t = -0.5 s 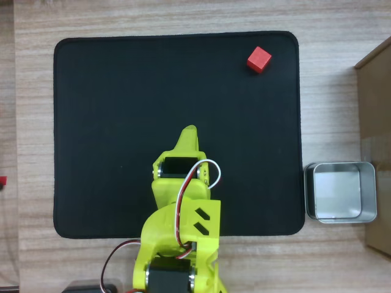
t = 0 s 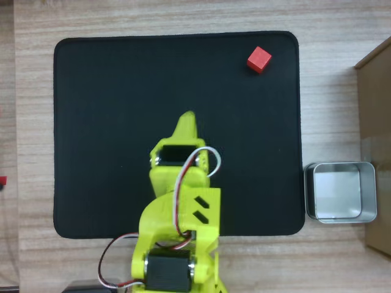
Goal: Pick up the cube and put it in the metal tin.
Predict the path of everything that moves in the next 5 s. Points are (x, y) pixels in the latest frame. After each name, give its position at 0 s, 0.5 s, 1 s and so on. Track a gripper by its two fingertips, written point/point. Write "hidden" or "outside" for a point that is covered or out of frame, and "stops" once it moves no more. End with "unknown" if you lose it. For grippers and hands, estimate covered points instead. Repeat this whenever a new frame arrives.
red cube: (259, 60) (259, 60) (259, 60) (259, 60) hidden hidden hidden (347, 128) hidden (338, 181) hidden
gripper: (192, 119)/(192, 118) (233, 88)/(233, 86) (259, 73)/(265, 63) (258, 70)/(269, 53) (258, 69)/(269, 53) (253, 71)/(258, 62) (303, 64)/(310, 56) (351, 150)/(358, 142) (369, 198)/(373, 188) (371, 202)/(379, 169) (348, 170)/(356, 150)

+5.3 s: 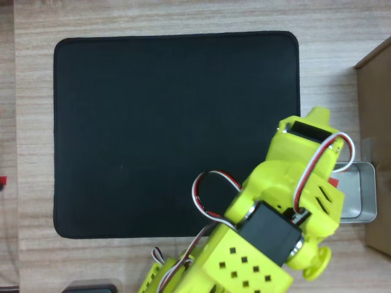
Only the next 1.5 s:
gripper: (318, 129)/(324, 117) (240, 83)/(240, 83) (188, 115)/(188, 115) (182, 134)/(182, 134)

